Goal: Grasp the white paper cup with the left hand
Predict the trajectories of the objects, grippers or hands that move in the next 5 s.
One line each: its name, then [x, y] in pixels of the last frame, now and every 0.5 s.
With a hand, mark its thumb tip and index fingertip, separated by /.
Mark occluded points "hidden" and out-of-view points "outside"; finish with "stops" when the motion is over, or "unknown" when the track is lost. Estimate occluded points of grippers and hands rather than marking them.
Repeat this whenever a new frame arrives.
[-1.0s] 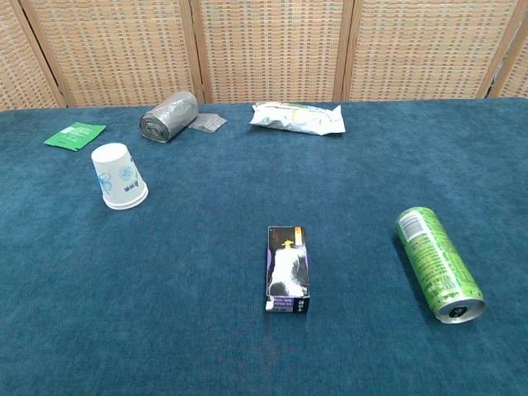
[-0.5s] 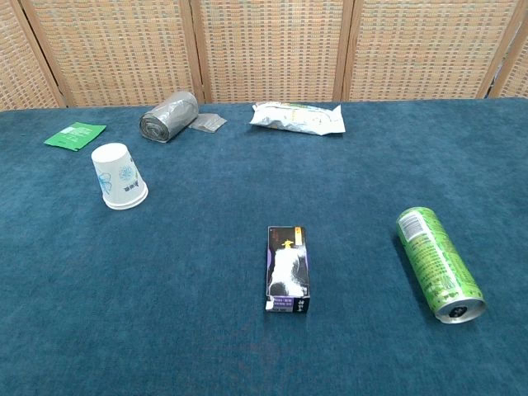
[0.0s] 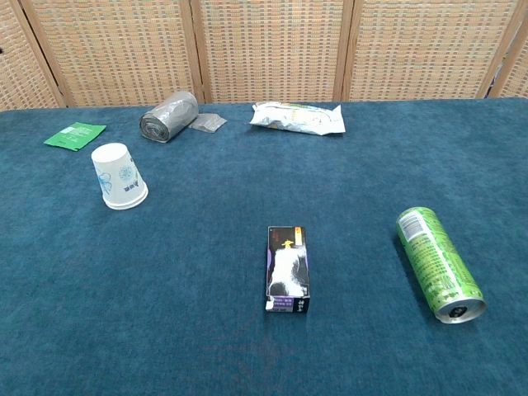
white paper cup with blue print: [119, 175] [119, 175] [119, 175] [119, 175] [119, 175] [119, 175] [118, 169] [116, 143] [123, 106] [158, 148] [173, 173]
left robot hand: outside [72, 151]/[100, 101] [83, 164]/[106, 123] [94, 167]/[111, 132] [98, 169]/[112, 140] [100, 168]/[111, 142] [100, 161]/[110, 136] [96, 134]/[105, 109] [101, 96]/[111, 69] [139, 139]/[148, 115] [150, 155]/[164, 116]

